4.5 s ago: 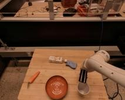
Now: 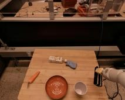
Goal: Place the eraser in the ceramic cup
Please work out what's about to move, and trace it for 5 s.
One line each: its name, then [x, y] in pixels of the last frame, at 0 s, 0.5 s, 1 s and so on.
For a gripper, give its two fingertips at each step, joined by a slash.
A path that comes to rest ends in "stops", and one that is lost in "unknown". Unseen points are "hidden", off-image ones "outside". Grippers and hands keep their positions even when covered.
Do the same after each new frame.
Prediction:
black and white eraser: [98, 76] [100, 76] [99, 75] [95, 74] [92, 74] [89, 74] [86, 75] [84, 75] [82, 76] [82, 78] [81, 79]
robot's right gripper: [98, 71]/[97, 71] [100, 70]/[100, 70] [99, 70]/[98, 69] [95, 68]/[94, 68] [92, 68]/[91, 68] [88, 69]/[88, 70] [84, 71]/[84, 71] [83, 70]/[82, 70] [81, 71]/[81, 71] [81, 72]/[80, 73] [80, 74]/[80, 74]

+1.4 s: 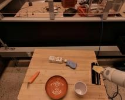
black and white eraser: [96, 74] [93, 74] [90, 74] [87, 75] [84, 75] [82, 76] [82, 77] [81, 79] [81, 80] stops
robot's right gripper: [96, 68]/[95, 68] [92, 68]/[92, 68] [89, 69]/[88, 69] [85, 71]/[84, 71] [83, 70]/[82, 70] [82, 71]/[81, 71] [81, 72]/[80, 72] [81, 73]/[80, 74] [80, 74]/[79, 75] [83, 73]/[76, 78] [85, 73]/[74, 79]

